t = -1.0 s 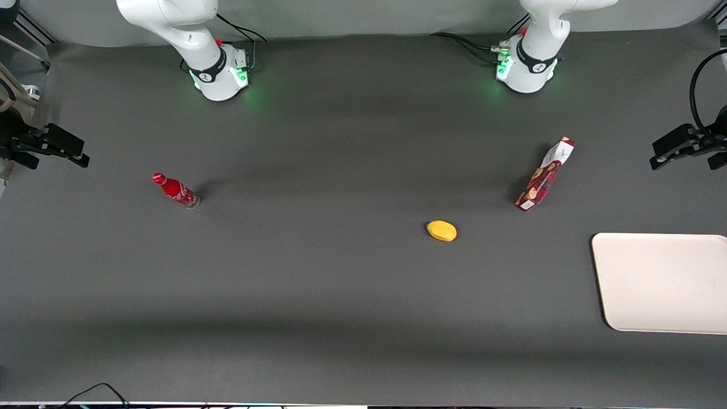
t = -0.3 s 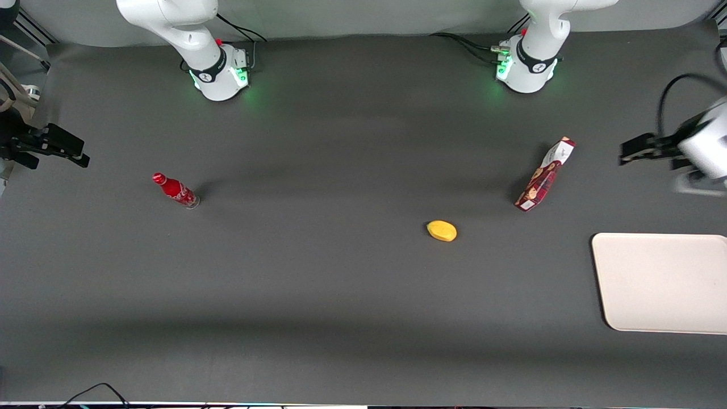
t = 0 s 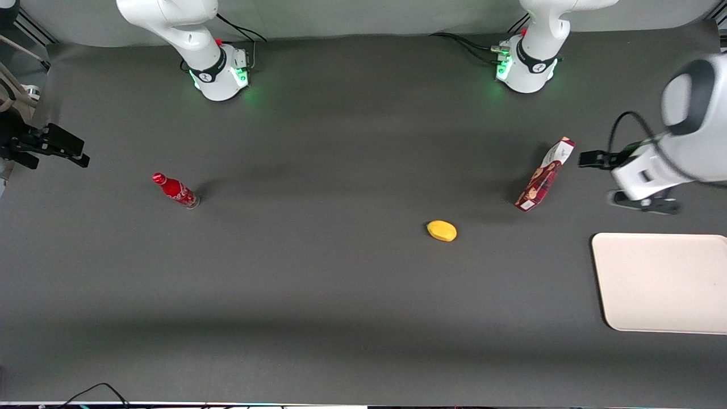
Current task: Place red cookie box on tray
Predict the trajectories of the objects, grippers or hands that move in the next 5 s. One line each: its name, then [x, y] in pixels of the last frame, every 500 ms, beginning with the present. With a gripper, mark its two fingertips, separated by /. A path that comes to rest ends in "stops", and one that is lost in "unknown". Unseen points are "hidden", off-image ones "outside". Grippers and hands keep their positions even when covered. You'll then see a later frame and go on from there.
red cookie box: [545, 174] [545, 174] [545, 174] [542, 173] [556, 186] [654, 221] [718, 260] [721, 272] [721, 284] stops
right gripper: [613, 177]/[616, 198] [564, 171]/[571, 188] [539, 170]/[551, 182] [537, 173]/[548, 180] [553, 178]/[560, 192] [626, 195]/[632, 209] outside outside outside outside outside

